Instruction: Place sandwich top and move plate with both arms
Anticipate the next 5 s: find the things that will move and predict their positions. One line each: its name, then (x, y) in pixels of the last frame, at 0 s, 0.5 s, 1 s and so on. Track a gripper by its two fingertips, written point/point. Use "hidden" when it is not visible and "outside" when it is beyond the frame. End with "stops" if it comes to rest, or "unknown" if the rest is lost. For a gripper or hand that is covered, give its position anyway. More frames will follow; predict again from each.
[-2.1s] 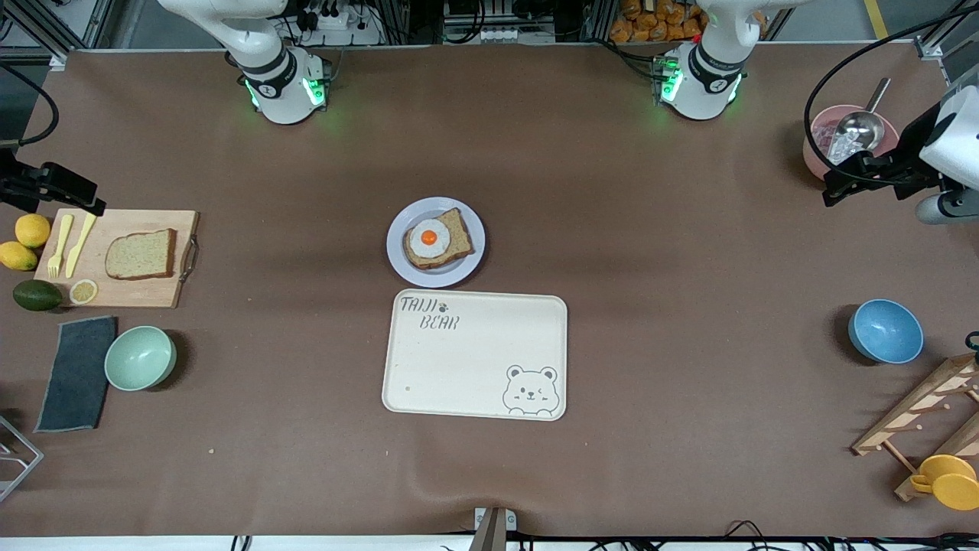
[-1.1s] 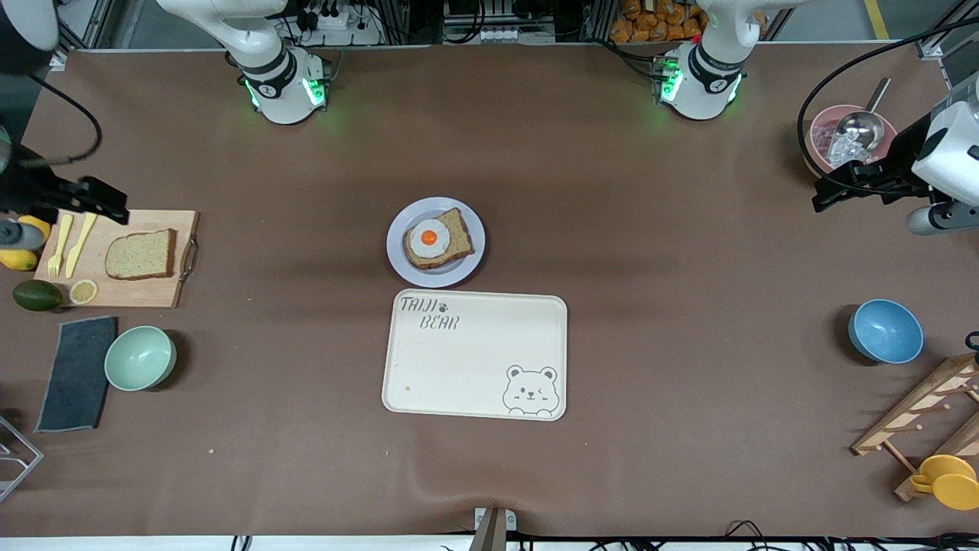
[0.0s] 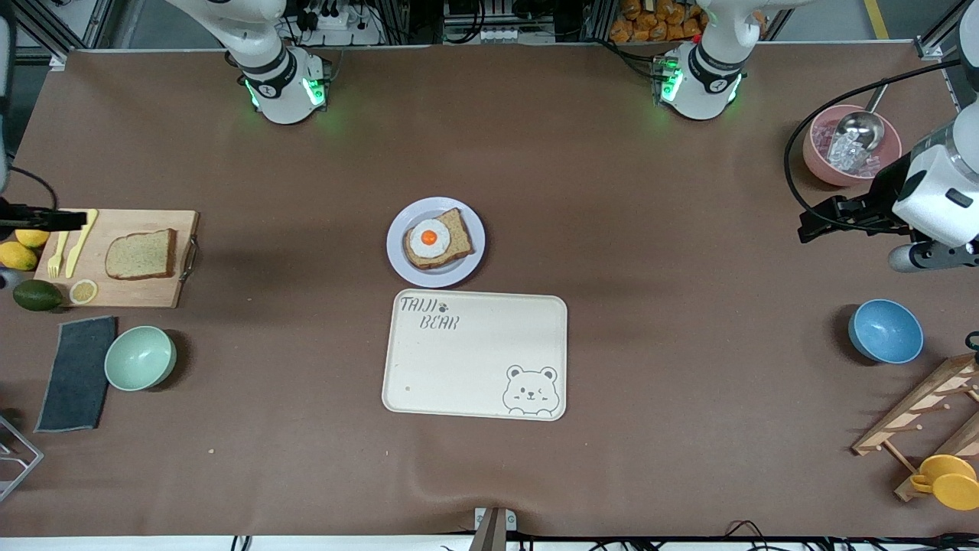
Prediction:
robot's right gripper: (28, 211)/(83, 219) (41, 244)/(85, 248) (52, 247)/(93, 248) (71, 253)/(110, 251) (81, 252)/(117, 251) (88, 253)/(123, 252) (98, 251)/(121, 252) (110, 252)/(110, 252) (110, 251)/(111, 251) (93, 251)/(94, 251) (83, 242)/(83, 242)

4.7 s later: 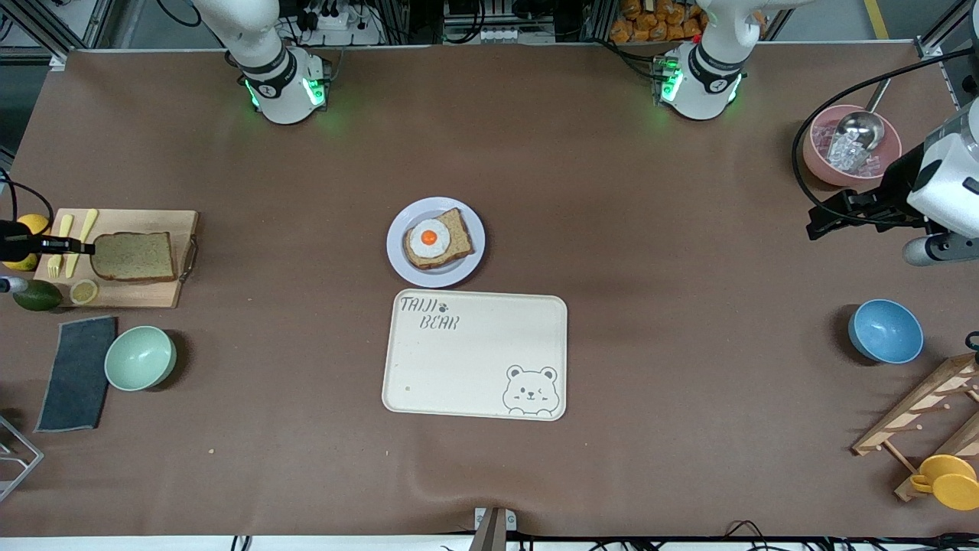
plain bread slice: (133, 257) (122, 255) (153, 265) (242, 274) (324, 279) (370, 267) (417, 255) (457, 244) (452, 236) (445, 230) (440, 235)
robot's left gripper: (811, 235)/(873, 227) (811, 234)/(872, 227) (811, 234)/(873, 227) (811, 234)/(872, 227) (805, 233)/(867, 229) (761, 223)/(814, 228) (678, 212)/(720, 221) (631, 203)/(671, 204) (604, 199)/(643, 188) (573, 213)/(609, 203) (553, 228)/(587, 218)
robot's right gripper: (91, 249)/(92, 249) (81, 239)/(81, 239) (112, 248)/(112, 248) (200, 259)/(200, 259) (303, 263)/(303, 263) (366, 245)/(367, 245) (412, 243)/(412, 243) (436, 228)/(437, 228) (432, 218)/(432, 218) (417, 222)/(418, 222) (406, 233)/(410, 231)

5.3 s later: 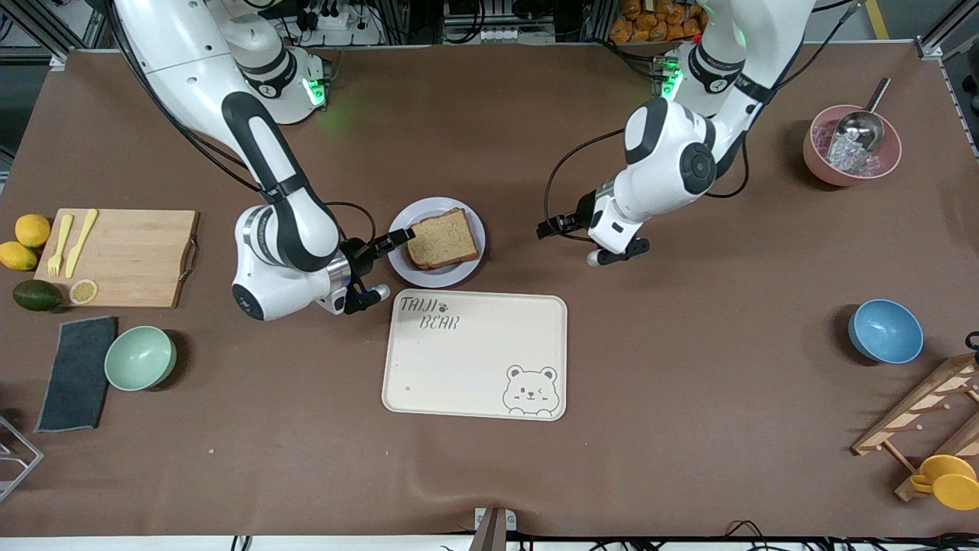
robot's left gripper: (540, 234)/(573, 225) (531, 240)/(564, 238) (518, 239)/(546, 243) (505, 238)/(527, 246) (493, 234)/(511, 242) (490, 234)/(502, 245) (484, 237)/(494, 247) (479, 235)/(486, 244) stops
robot's right gripper: (400, 239)/(413, 231) (352, 260)/(378, 246) (302, 269)/(333, 249) (209, 269)/(250, 250) (121, 243)/(169, 235) (91, 196)/(142, 201) (78, 185)/(132, 192) (68, 183)/(123, 189) (51, 184)/(107, 189) stops

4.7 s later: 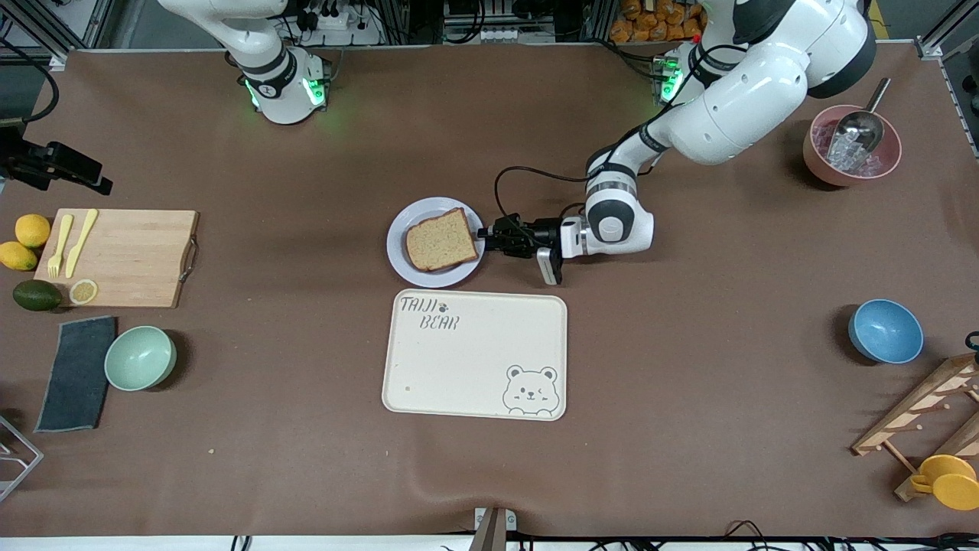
plain bread slice: (441, 240) (441, 240) (439, 240) (438, 239) (441, 216) (439, 219) (438, 222) (437, 225) (433, 225) stops

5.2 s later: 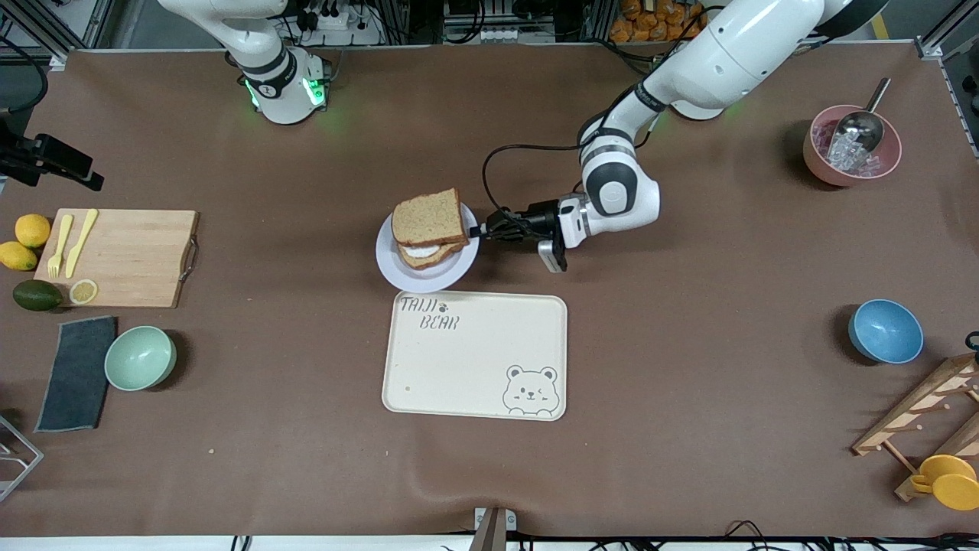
plain bread slice: (428, 219) (457, 269) (485, 318) (489, 322) (492, 325) stops
round white plate: (427, 246) (456, 296) (485, 344) (489, 347) (492, 349) stops
bread slice with fried egg: (428, 240) (458, 288) (487, 335) (490, 338) (494, 340) stops
robot's left gripper: (471, 234)/(471, 235) (504, 281)/(505, 282) (529, 323)/(529, 324) (538, 333)/(539, 333) (535, 330)/(535, 330) (536, 330)/(537, 331) (538, 330)/(540, 332) (542, 331)/(544, 333) (558, 330)/(560, 331) (567, 329)/(569, 330) (589, 325)/(593, 326)

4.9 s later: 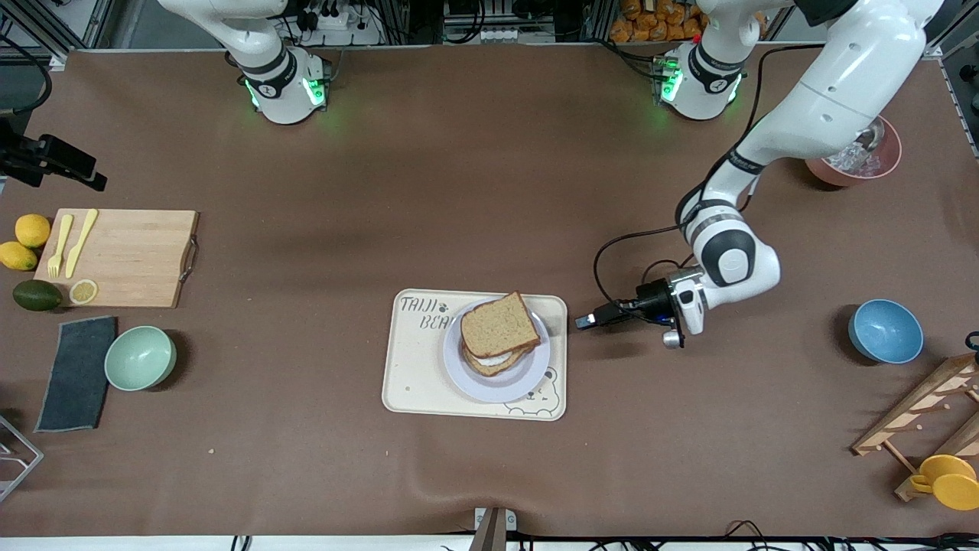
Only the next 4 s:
robot's left gripper: (578, 325)/(581, 327) (627, 327)/(635, 328) (662, 320)/(676, 322) (695, 288)/(719, 291) (733, 270)/(788, 278) (792, 258)/(856, 265) (815, 243)/(881, 243) (818, 211)/(888, 210) (815, 204)/(880, 201)

